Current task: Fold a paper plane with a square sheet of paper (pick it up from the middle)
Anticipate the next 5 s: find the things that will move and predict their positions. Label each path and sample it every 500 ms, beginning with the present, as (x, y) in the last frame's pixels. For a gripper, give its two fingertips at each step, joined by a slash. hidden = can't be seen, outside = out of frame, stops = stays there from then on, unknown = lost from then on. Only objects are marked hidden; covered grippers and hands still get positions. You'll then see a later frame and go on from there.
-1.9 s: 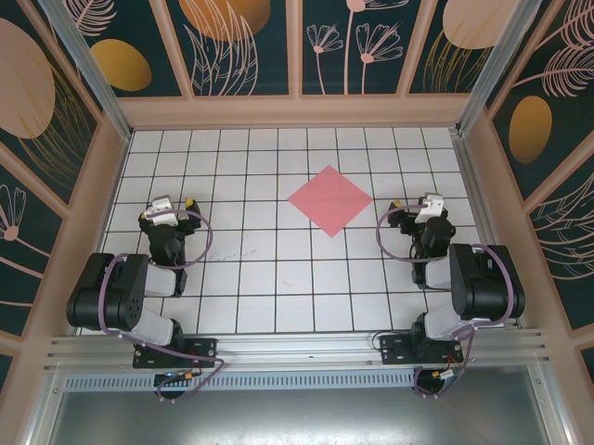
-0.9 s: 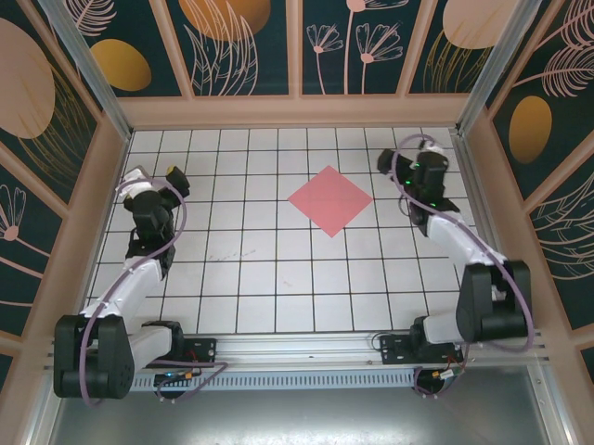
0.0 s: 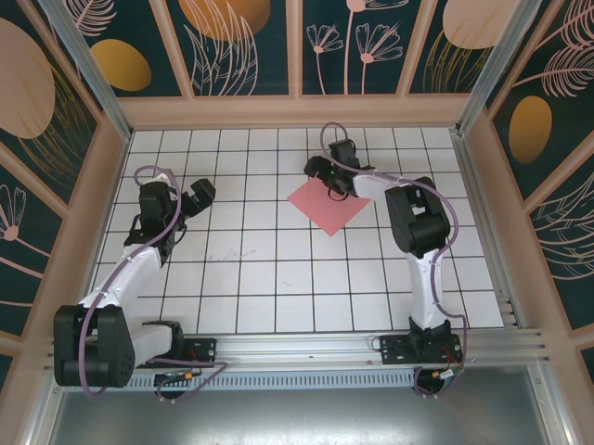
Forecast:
pink square paper: (330, 200) (332, 232) (333, 245) (334, 245) (341, 250) (347, 254) (345, 253) (343, 252) (344, 252) (345, 250) (339, 244)
robot's left gripper: (184, 200)/(208, 185) (194, 210)/(215, 195) (199, 216)/(219, 201) (202, 219)/(221, 203) (212, 222)/(230, 206) (229, 227)/(247, 211) (243, 224)/(265, 210) stops
robot's right gripper: (310, 170)/(331, 181) (313, 200)/(335, 212) (312, 211)/(337, 217) (314, 208)/(338, 212) (342, 220)/(370, 227) (331, 249)/(362, 249) (332, 253)/(362, 252) (334, 252)/(356, 251) (333, 244)/(363, 244) (331, 243)/(359, 242) (341, 239)/(351, 240)

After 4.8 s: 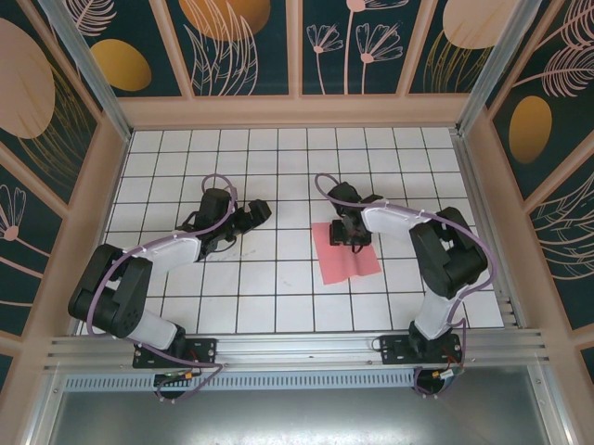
pink square paper: (345, 248) (331, 239) (324, 236) (318, 234) (312, 232) (315, 231) (317, 230) (318, 231) (320, 231) (321, 228) (323, 226)
robot's left gripper: (246, 224)/(267, 211) (248, 222)/(269, 208) (245, 218)/(266, 204) (250, 217)/(270, 204) (261, 218)/(274, 209) (275, 226)/(285, 219) (290, 228)/(299, 221) (300, 231)/(308, 225) (307, 230)/(313, 226) (313, 221)/(313, 221) (314, 219)/(314, 219)
robot's right gripper: (337, 240)/(355, 240) (331, 230)/(336, 231) (304, 212)/(307, 214) (313, 221)/(319, 224) (315, 221)/(327, 226) (321, 215)/(334, 220) (325, 219)/(337, 225) (328, 222)/(340, 228) (326, 218)/(338, 226) (331, 216)/(343, 224) (329, 221)/(343, 229)

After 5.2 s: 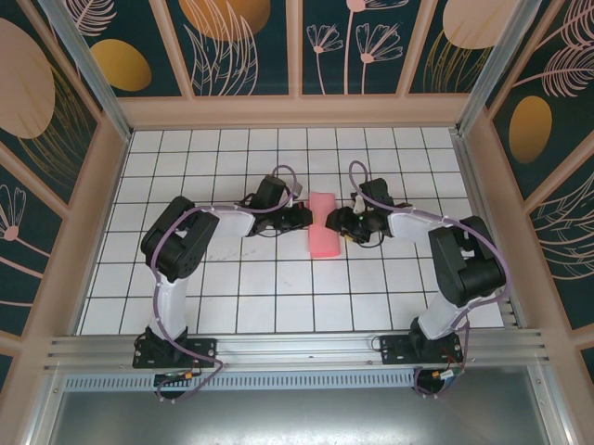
robot's left gripper: (313, 221)/(314, 221) (313, 222)/(313, 222) (312, 222)/(313, 222) (307, 222)/(312, 221) (286, 206)/(296, 202) (279, 208)/(288, 204) (290, 214)/(298, 211) (304, 220)/(310, 217) (309, 224)/(313, 223) stops

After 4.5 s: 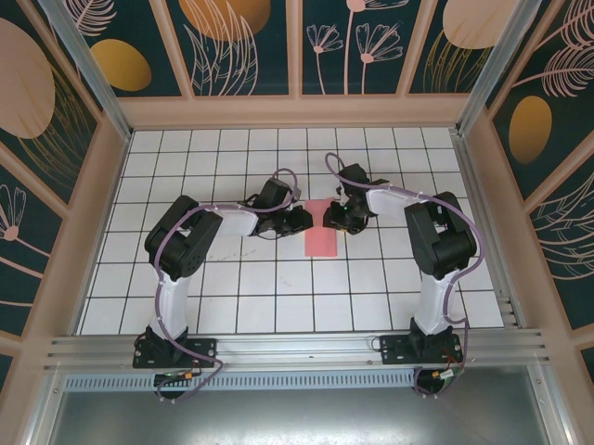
robot's right gripper: (328, 228)/(339, 231) (327, 226)/(338, 229) (333, 211)/(346, 215) (323, 217)/(324, 217) (322, 225)/(323, 225) (330, 225)/(330, 225) (335, 222)/(336, 222) (329, 220)/(329, 220) (338, 209)/(338, 209) (327, 214)/(327, 214) (347, 199)/(347, 199)

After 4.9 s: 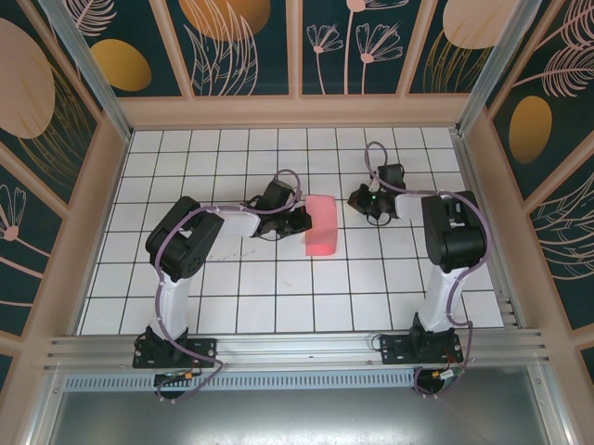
robot's right gripper: (349, 202)/(349, 202) (324, 202)/(324, 203) (334, 199)/(334, 199) (329, 195)/(329, 195) (316, 203)/(316, 203) (337, 192)/(337, 192) (332, 203)/(333, 203) (329, 231)/(329, 231) (343, 239)/(343, 239) (326, 239)/(326, 239) (335, 255)/(335, 255)

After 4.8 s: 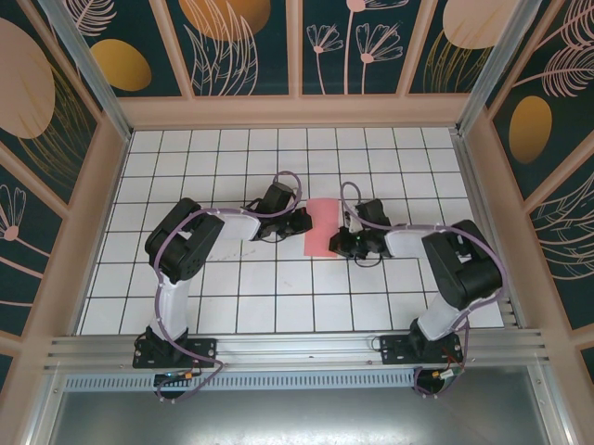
pink square paper: (321, 227) (310, 227) (299, 227) (295, 227) (298, 228) (308, 232) stops
robot's left gripper: (308, 228)/(309, 227) (309, 226)/(309, 226) (293, 224)/(293, 224) (285, 226)/(286, 226) (262, 211)/(273, 209) (266, 222)/(279, 217) (295, 229)/(296, 228) (313, 235)/(313, 235) (313, 242)/(314, 241) (315, 242)/(315, 242) (315, 247)/(315, 247)
robot's right gripper: (329, 248)/(330, 248) (339, 250)/(339, 250) (341, 229)/(341, 229) (316, 219)/(316, 219) (299, 206)/(299, 206) (328, 220)/(329, 220) (331, 222)/(331, 222) (324, 233)/(324, 233) (321, 237)/(321, 237) stops

